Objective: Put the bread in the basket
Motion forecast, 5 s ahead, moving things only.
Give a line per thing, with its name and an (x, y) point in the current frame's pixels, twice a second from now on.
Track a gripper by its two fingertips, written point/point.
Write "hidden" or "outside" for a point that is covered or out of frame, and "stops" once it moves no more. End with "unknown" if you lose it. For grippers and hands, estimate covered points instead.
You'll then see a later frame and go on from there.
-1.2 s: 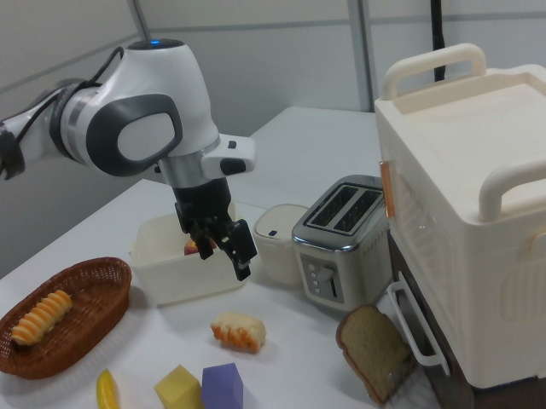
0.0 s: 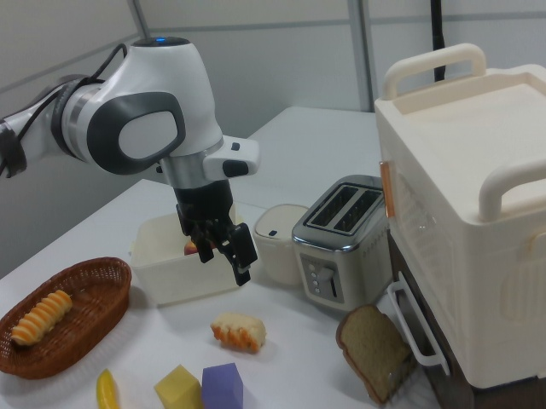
short bread roll with orange topping: (239, 331) (239, 331) (239, 331) (239, 331) (239, 331) (240, 331) (241, 331) (239, 323) (221, 284) (203, 254) (184, 241)
gripper: (244, 282)/(210, 261) (244, 283)/(211, 263) (243, 284)/(210, 264) (242, 288)/(209, 268) (245, 303)/(205, 291) (270, 315)/(224, 318) (260, 316)/(217, 325) (257, 326)/(227, 336) (253, 281)/(224, 289) (199, 251)/(174, 255) (177, 228)/(156, 230)

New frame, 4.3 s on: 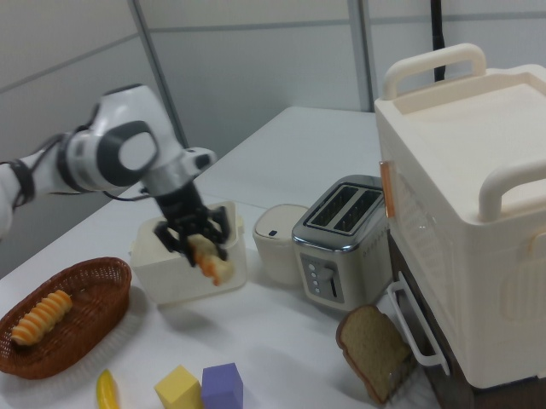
short bread roll with orange topping: (210, 259) (191, 246) (173, 233) (153, 232) (133, 238) (112, 244) (99, 260) (89, 282) (79, 304) stops
gripper: (224, 258)/(197, 264) (180, 231)/(158, 233) (177, 227)/(156, 228) (177, 227)/(156, 228) (155, 232)/(134, 234) (135, 236)/(114, 239) (97, 254)/(67, 257) (99, 254)/(68, 256) (145, 234)/(118, 229) (220, 259)/(197, 244) unknown

